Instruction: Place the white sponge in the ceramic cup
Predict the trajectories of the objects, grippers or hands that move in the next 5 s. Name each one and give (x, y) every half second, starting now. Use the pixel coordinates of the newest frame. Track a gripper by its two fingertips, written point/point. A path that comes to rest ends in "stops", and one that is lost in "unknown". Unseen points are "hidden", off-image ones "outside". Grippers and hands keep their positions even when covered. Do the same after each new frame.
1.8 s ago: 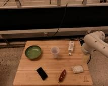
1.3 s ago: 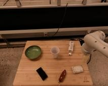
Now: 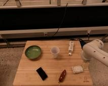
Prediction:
robot's right gripper: (84, 68)/(79, 56) (83, 70)/(77, 58) (82, 72)/(77, 60) (82, 73)/(77, 61) (82, 74)/(76, 62) (81, 75)/(76, 63) (81, 75)/(75, 64) (81, 76)/(75, 64) (80, 74)/(76, 66) (81, 75)/(75, 64) (80, 73)/(77, 67)

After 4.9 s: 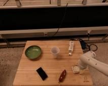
white sponge: (77, 69) (78, 70) (78, 70) (78, 70) (78, 69) (78, 67) (77, 64) (75, 60) (72, 56) (70, 53) (67, 51)
robot's right gripper: (80, 74)/(76, 66) (79, 71)/(78, 69) (79, 71)/(79, 70) (80, 70)/(79, 69) (80, 69)/(79, 68) (80, 67)/(79, 66) (79, 64)/(78, 63) (76, 60)/(75, 59) (74, 56)/(73, 56) (72, 53)/(72, 52) (68, 50)/(68, 50)

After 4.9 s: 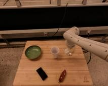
white sponge: (68, 51) (66, 50) (63, 49) (60, 49) (59, 49) (58, 49) (58, 49) (57, 49) (56, 49) stops
robot's right gripper: (69, 51)/(69, 50) (67, 49)/(66, 49) (64, 48)/(64, 48) (62, 48)/(61, 48) (61, 48)/(60, 48) (60, 48)/(59, 48) (59, 48)/(59, 48) (59, 48)/(58, 48) (58, 48)/(57, 48) (59, 49)/(56, 47) (60, 49)/(55, 47)

